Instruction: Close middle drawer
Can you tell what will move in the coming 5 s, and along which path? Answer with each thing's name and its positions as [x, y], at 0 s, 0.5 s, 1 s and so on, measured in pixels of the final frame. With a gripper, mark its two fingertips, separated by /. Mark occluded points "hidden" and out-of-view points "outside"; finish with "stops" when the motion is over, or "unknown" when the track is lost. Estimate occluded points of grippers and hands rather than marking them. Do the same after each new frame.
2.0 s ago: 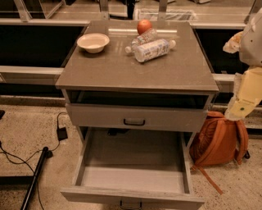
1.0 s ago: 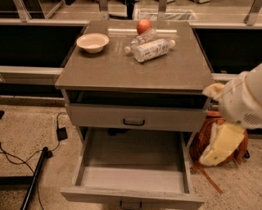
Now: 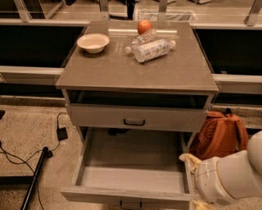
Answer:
grey drawer with black handle: [133, 169] [133, 169] [133, 169] [133, 169] [133, 169] [133, 169] [133, 169] [133, 168] [133, 166] [134, 158] [134, 153]
robot gripper with yellow fingers: [180, 157]/[180, 208] [168, 165]/[168, 208] [161, 171]/[161, 208] [157, 176]/[156, 208] [151, 181]/[151, 208] [152, 178]/[151, 208] [152, 176]/[150, 208] [150, 172]/[148, 202] [148, 169]/[147, 197] [148, 163]/[146, 184] [149, 152]/[147, 176]

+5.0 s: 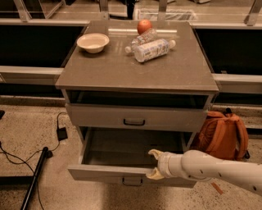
grey drawer with black handle: [134, 153] [134, 153] [134, 153] [134, 153] [134, 153] [134, 153] [134, 153] [134, 151] [135, 149] [135, 145] [135, 141]
robot gripper with yellow fingers: [149, 152]/[147, 176] [150, 161]/[148, 178] [151, 187]/[151, 189] [150, 193]/[150, 196] [150, 194]/[150, 197] [151, 193]/[151, 196] [151, 187]/[151, 190] [152, 182]/[152, 184] [153, 176]/[152, 178] [151, 168]/[151, 170] [151, 164]/[151, 167]

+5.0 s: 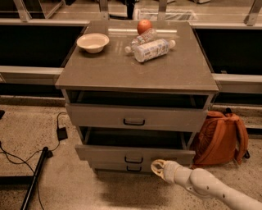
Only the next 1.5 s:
grey drawer with black handle: [135, 141] [136, 139] [136, 137] [136, 136]
robot gripper with yellow fingers: [151, 164]/[151, 167] [151, 159]/[151, 161] [151, 155]/[151, 157] [151, 151]/[150, 153]

